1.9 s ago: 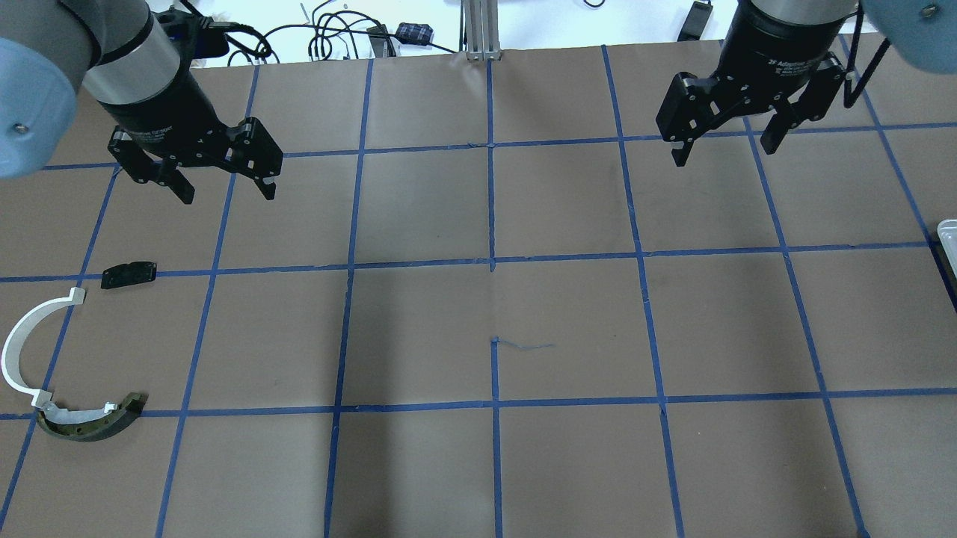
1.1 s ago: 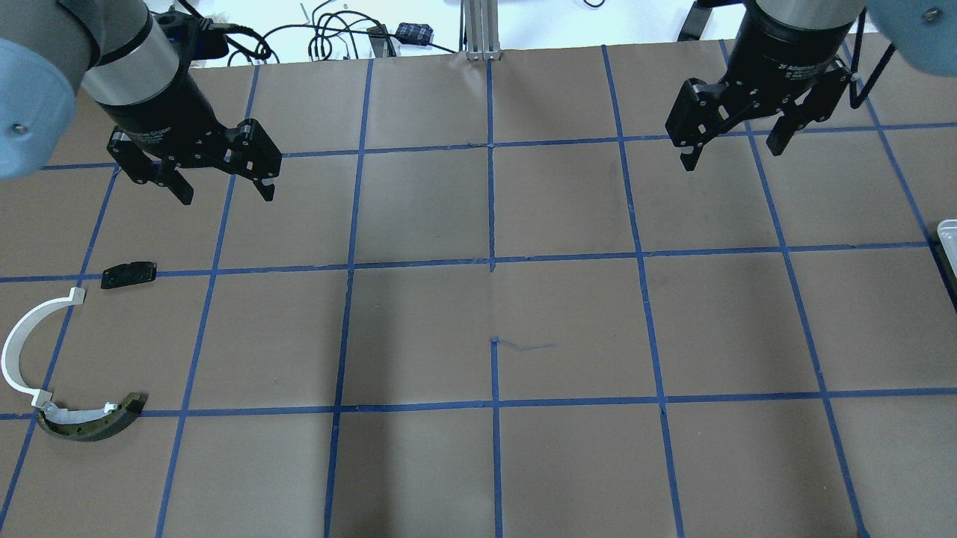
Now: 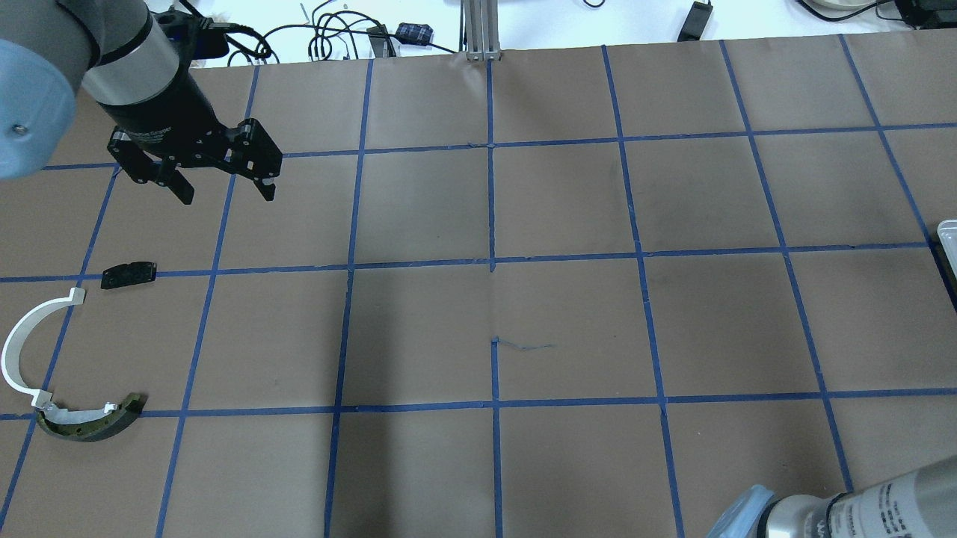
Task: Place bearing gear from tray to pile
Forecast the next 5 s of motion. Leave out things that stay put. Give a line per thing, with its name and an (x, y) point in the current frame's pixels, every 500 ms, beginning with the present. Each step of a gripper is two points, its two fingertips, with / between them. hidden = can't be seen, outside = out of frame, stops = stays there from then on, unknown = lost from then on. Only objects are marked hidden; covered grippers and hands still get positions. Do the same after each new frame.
robot's left gripper: (195, 200)/(270, 195) (194, 200)/(269, 194) (194, 200)/(269, 194) (193, 200)/(268, 194) (192, 200)/(267, 194) (190, 200)/(266, 194) (190, 199)/(265, 193) (189, 199)/(264, 193) (190, 201)/(265, 194) (201, 201)/(274, 195) (270, 186)/(335, 182)
robot's right gripper: outside outside outside outside outside outside (794, 174)/(810, 175) (542, 229)/(557, 234) (459, 279)/(482, 286) (500, 239)/(554, 245) (709, 185)/(767, 171)

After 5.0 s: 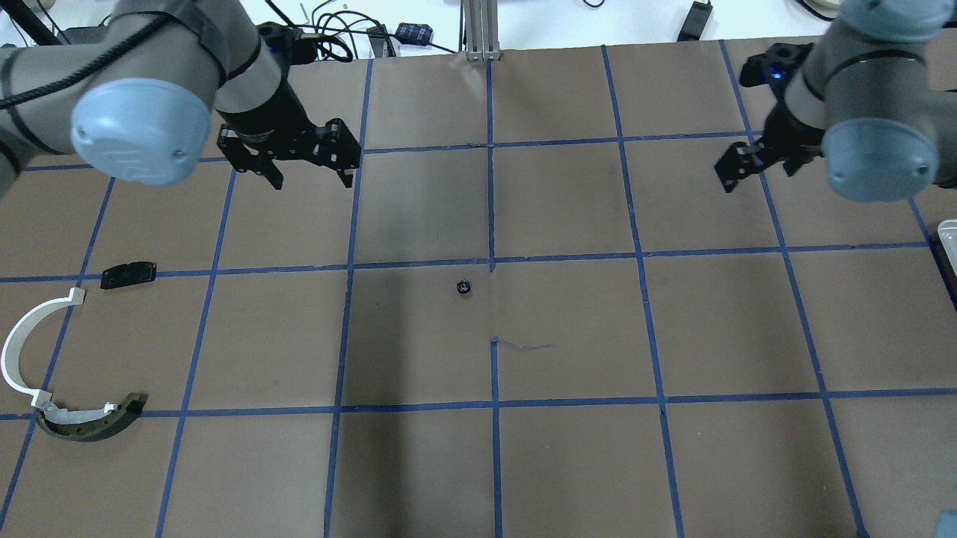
robot's left gripper: (281, 186)/(346, 182) (371, 217)/(428, 222) (410, 255)/(462, 264) (429, 270)/(478, 280) (434, 276)/(482, 286) (446, 281)/(475, 287) (450, 279)/(470, 284) (445, 259)/(446, 259) (445, 274)/(453, 275) (435, 276)/(481, 284) (439, 282)/(478, 289)
robot's right gripper: (732, 187)/(790, 171) (945, 244)/outside outside outside outside outside outside outside outside (907, 220)/(919, 215) (781, 213)/(796, 212)

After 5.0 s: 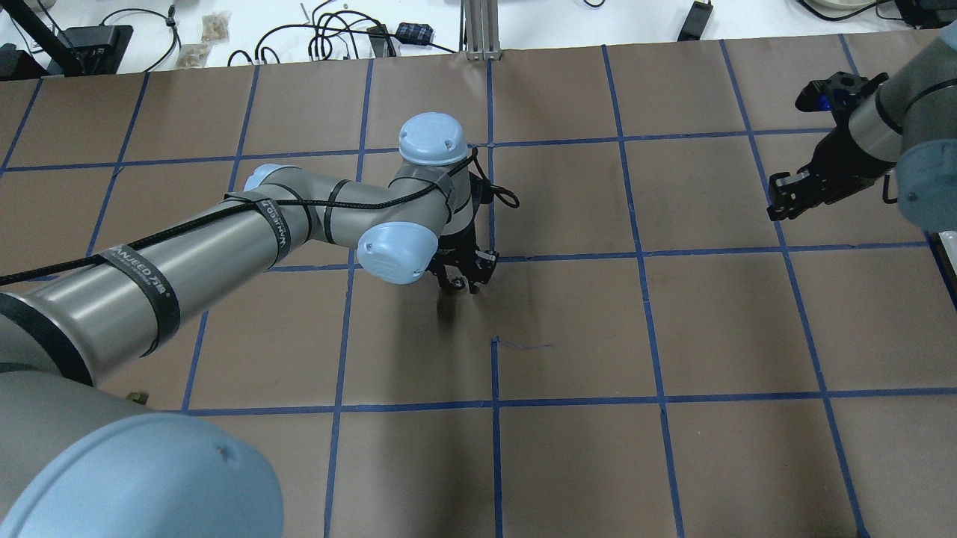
small black bearing gear: (458, 282) (436, 269) (403, 257) (265, 259) (148, 265) (123, 290) (99, 316) (87, 331) (90, 332) stops
robot's left gripper: (441, 283)/(476, 289) (452, 287)/(465, 289) (398, 255)/(411, 257) (241, 230)/(256, 231) (134, 276)/(148, 276) (77, 319)/(91, 318) (72, 342)/(85, 341) (75, 348)/(89, 347) (53, 338)/(102, 335) (86, 265)/(142, 265) (205, 226)/(264, 221)
robot's right gripper: (774, 214)/(789, 213) (688, 220)/(703, 220) (624, 241)/(638, 243) (514, 280)/(528, 284) (466, 300)/(480, 304) (520, 221)/(566, 228) (655, 153)/(732, 149) (681, 166)/(765, 161) (679, 181)/(763, 176) stops

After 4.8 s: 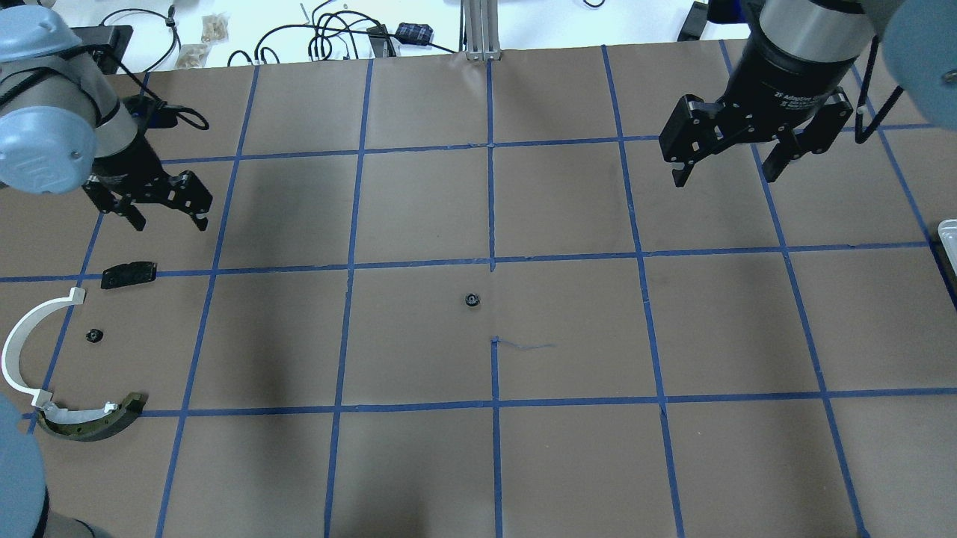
small black bearing gear: (473, 300) (473, 300) (473, 300) (473, 300) (473, 300) (473, 300) (473, 300) (470, 299) (467, 291) (352, 258) (226, 234)
robot's left gripper: (140, 236)/(198, 234) (268, 229)/(327, 223) (357, 245)/(415, 238) (417, 269)/(472, 263) (439, 291)/(493, 289) (446, 294)/(493, 293) (449, 297)/(489, 295) (458, 299)/(483, 298) (463, 293)/(476, 293) (390, 242)/(403, 241) (200, 239)/(214, 239)

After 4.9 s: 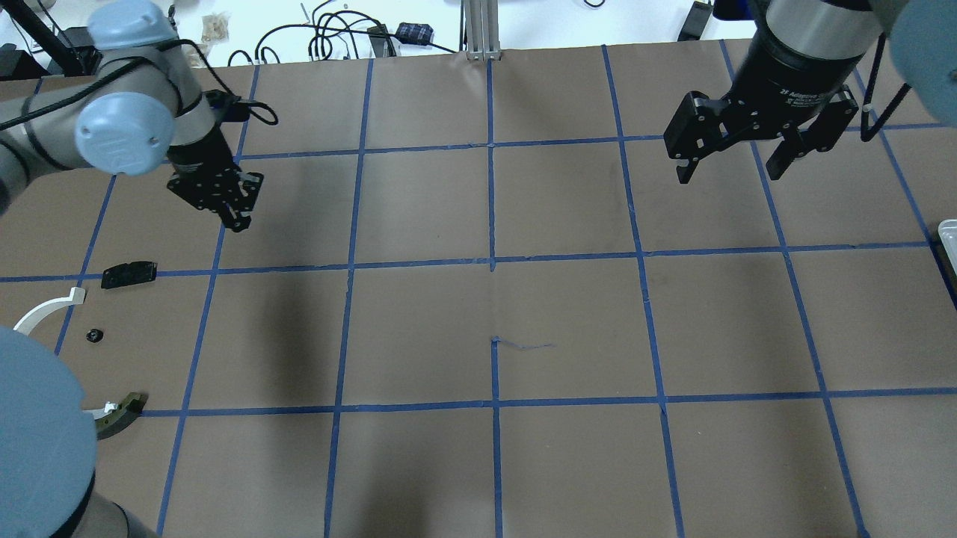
small black bearing gear: (238, 226) (173, 271) (108, 316) (97, 324) (99, 324) (96, 323) (89, 320) stops
robot's left gripper: (230, 232)/(244, 231) (119, 287)/(133, 285) (89, 332)/(103, 329) (91, 338)/(105, 336) (92, 339)/(106, 337) (81, 339)/(116, 334) (70, 335)/(121, 328) (81, 336)/(114, 332) (67, 296)/(123, 292) (124, 195)/(184, 202) (196, 168)/(266, 170)

